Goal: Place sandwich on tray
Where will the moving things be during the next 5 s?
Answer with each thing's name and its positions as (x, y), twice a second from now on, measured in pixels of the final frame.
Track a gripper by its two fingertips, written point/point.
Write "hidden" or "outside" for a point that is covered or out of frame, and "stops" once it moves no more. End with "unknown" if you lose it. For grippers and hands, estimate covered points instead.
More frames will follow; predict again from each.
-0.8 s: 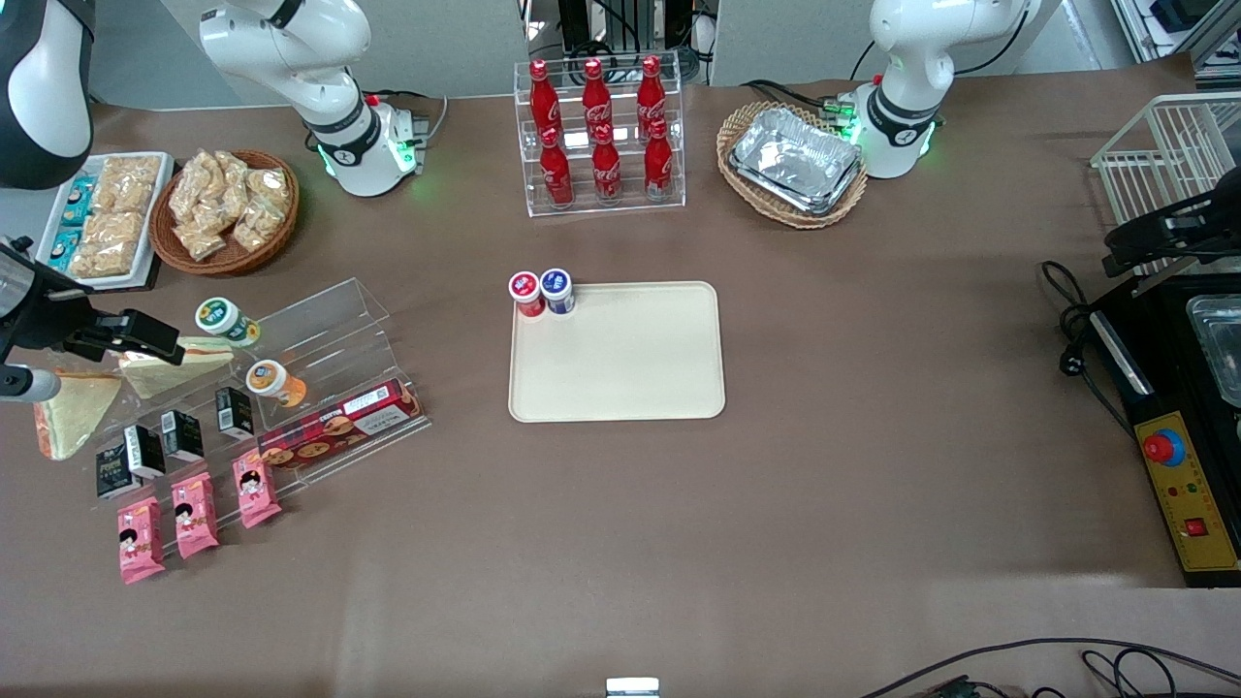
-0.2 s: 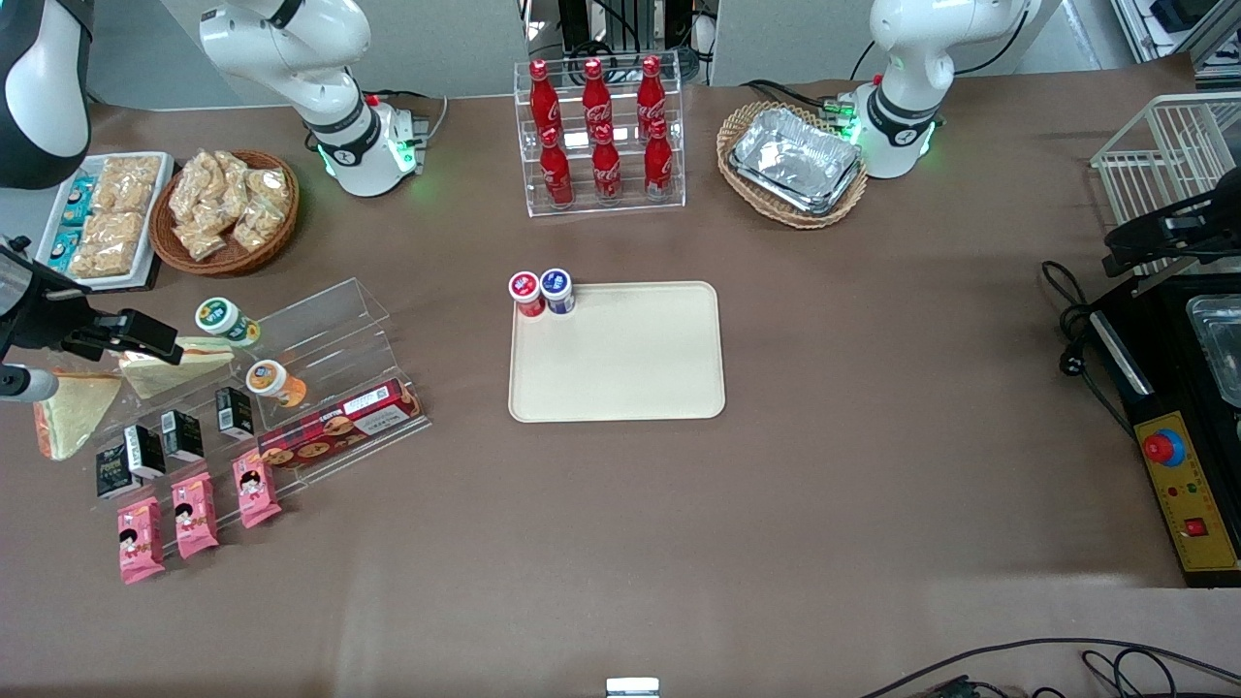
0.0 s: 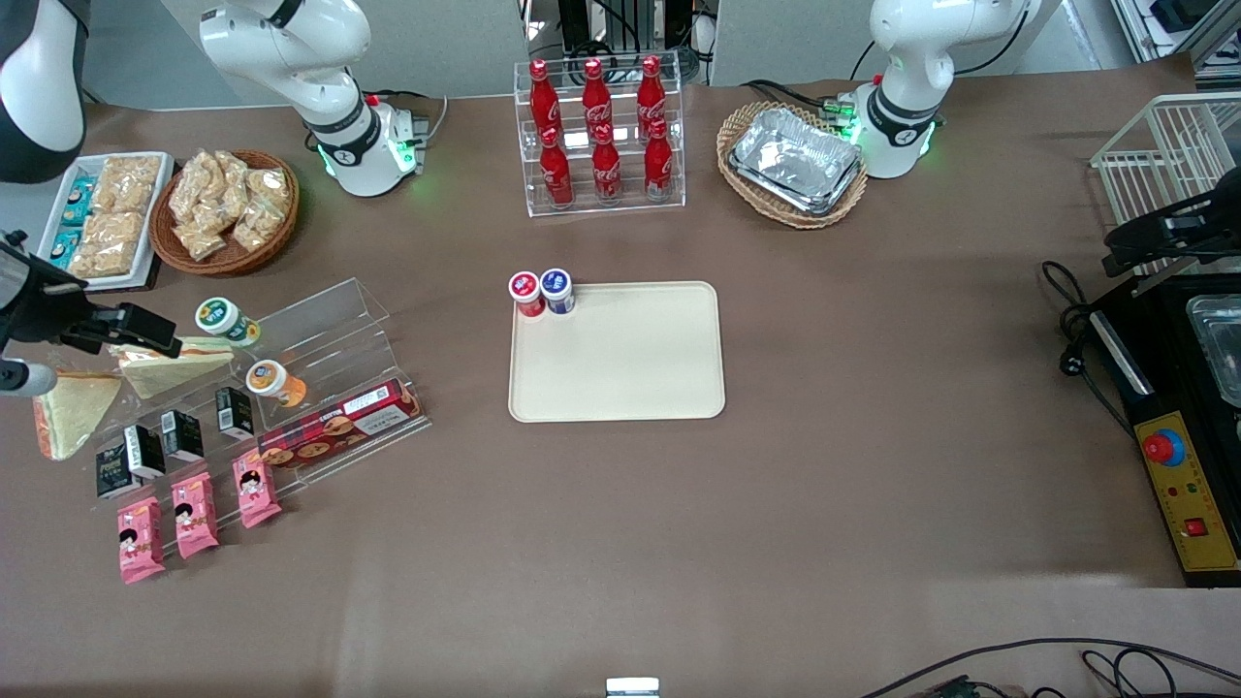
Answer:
gripper: (104, 346)/(176, 351) (35, 318)/(96, 343) outside/(13, 366) outside/(10, 412) outside/(11, 413) (1, 390)/(51, 413) (16, 386)/(66, 407) (27, 389)/(73, 410) (42, 397)/(77, 412) (51, 402)/(72, 409) (22, 388)/(46, 392)

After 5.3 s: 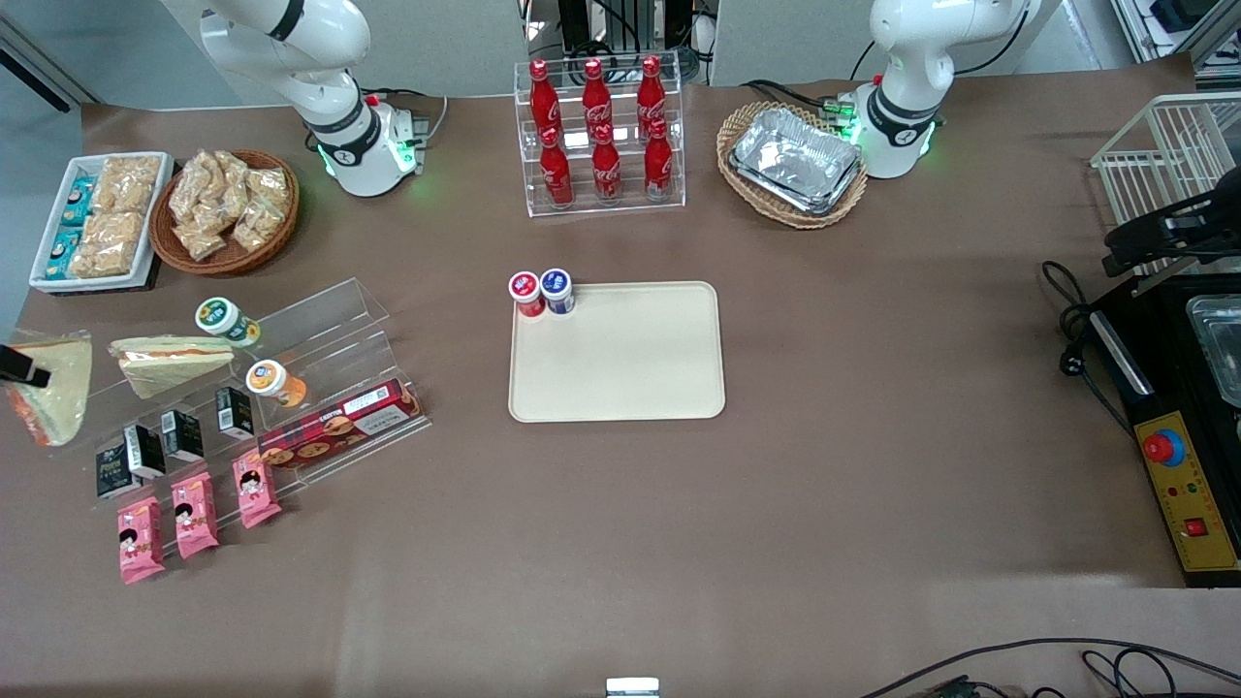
wrapped triangular sandwich: (50, 388) (135, 393) (318, 392) (451, 393) (524, 397) (561, 394) (589, 392) (607, 381) stops
gripper: (19, 380)/(45, 381) (95, 387)/(124, 376) (284, 378)/(310, 357) (417, 383)/(433, 356) (512, 402)/(515, 375) (572, 399)/(571, 375) (593, 398)/(592, 375) (610, 387)/(609, 363) (610, 404)/(611, 354) (541, 420)/(561, 361) (313, 430)/(366, 377)

